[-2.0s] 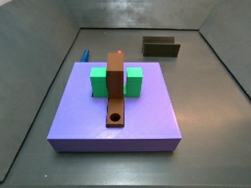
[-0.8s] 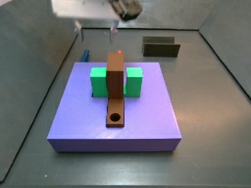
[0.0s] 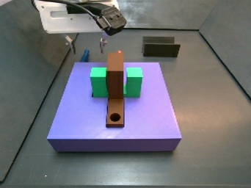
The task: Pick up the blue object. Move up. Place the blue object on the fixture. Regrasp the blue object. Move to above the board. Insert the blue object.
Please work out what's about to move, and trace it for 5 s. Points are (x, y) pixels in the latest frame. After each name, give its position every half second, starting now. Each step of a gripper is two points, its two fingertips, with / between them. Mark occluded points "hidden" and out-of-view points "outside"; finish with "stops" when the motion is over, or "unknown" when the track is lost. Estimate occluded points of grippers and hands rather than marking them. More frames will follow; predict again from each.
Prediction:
blue peg: (84, 58) (84, 58) (84, 58) (84, 58) (84, 58) (83, 56) (80, 55) (84, 49) (90, 42) (98, 36) (109, 32)
gripper: (101, 52)/(75, 53) (99, 58)/(73, 59) (96, 63)/(71, 64) (91, 66)/(76, 66) (88, 65)/(77, 65) (88, 63)/(77, 64) (85, 62)/(73, 63) (82, 48)/(69, 49) (92, 44)/(80, 45) (105, 42)/(93, 42) (118, 37)/(105, 36)

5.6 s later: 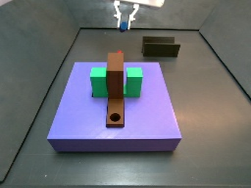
blue peg: (123, 27) (131, 31) (140, 36) (148, 34) (157, 32) (162, 37) (163, 40) stops
gripper: (129, 30)/(117, 28) (131, 28)/(118, 27) (144, 37)/(132, 37) (156, 30)/(144, 31) (167, 30)/(156, 31) (168, 38)/(157, 39) (171, 41)/(159, 41) (171, 38)/(160, 38) (179, 38)/(154, 38) (182, 24)/(155, 24) (178, 21)/(150, 19)

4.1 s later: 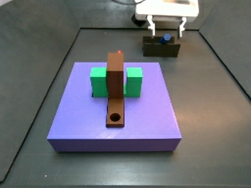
gripper: (180, 36)/(154, 36) (181, 22)/(154, 22) (177, 21)/(149, 19) (176, 25)/(149, 19) (181, 18)/(154, 12) (190, 8)/(162, 4) (190, 7)/(163, 5) (192, 9)/(165, 10) (190, 21)/(163, 22) (180, 34)/(156, 36) (177, 40)/(153, 41)

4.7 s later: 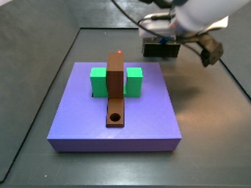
blue peg: (164, 40) hidden hidden hidden hidden (170, 15) hidden hidden hidden hidden hidden
gripper: (178, 37)/(153, 39) (177, 40)/(153, 41) (170, 40)/(159, 40) (169, 40)/(158, 41) (169, 40)/(158, 41) (176, 15)/(164, 16) outside outside outside outside outside

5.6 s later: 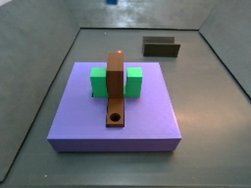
blue peg: (112, 1) (106, 8) (124, 33) (125, 63) (122, 83) (121, 92) (121, 93) (114, 93) (112, 94) (117, 95) (118, 103)
gripper: outside outside (138, 23)/(108, 24) (137, 56)/(111, 58) (134, 79)/(110, 81) (132, 86)/(109, 88) (132, 86)/(109, 89) (126, 87)/(102, 89) (122, 88)/(98, 90) (130, 87)/(107, 90) (129, 95)/(107, 97)

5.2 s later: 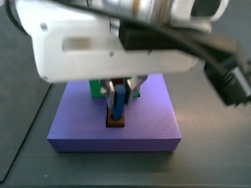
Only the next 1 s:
blue peg: (118, 107) (118, 110) (117, 112)
gripper: (129, 102)/(108, 105) (128, 105)/(108, 108) (128, 107)/(107, 111)

